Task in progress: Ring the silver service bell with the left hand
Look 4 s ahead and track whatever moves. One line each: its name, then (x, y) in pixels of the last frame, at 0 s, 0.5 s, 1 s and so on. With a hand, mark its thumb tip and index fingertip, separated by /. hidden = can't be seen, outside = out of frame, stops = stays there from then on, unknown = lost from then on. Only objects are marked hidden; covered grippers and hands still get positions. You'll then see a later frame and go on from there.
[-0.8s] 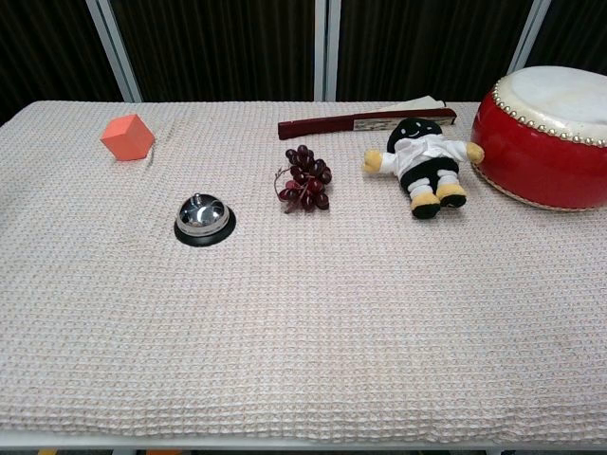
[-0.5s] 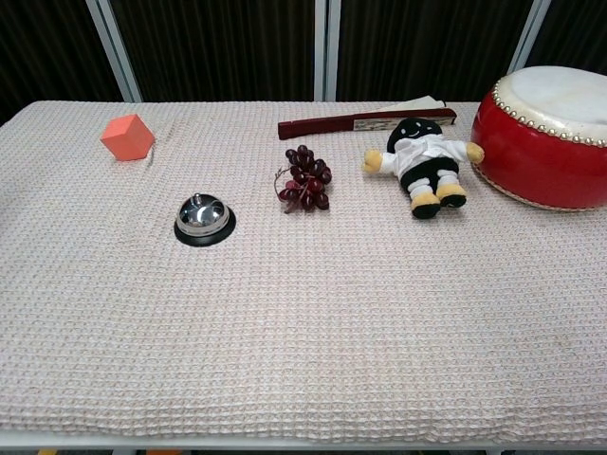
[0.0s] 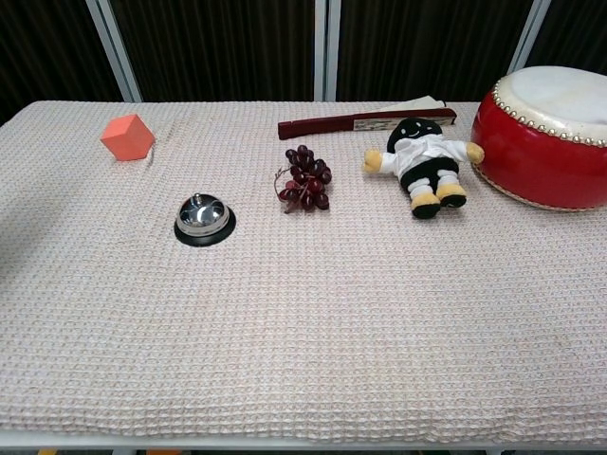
left robot hand: outside (155, 232)/(174, 133) (230, 251)/(243, 169) (236, 269)/(246, 191) (235, 271)/(244, 194) (236, 265)/(245, 187) (232, 242)/(239, 165) (230, 257)/(238, 179) (116, 210)/(107, 109)

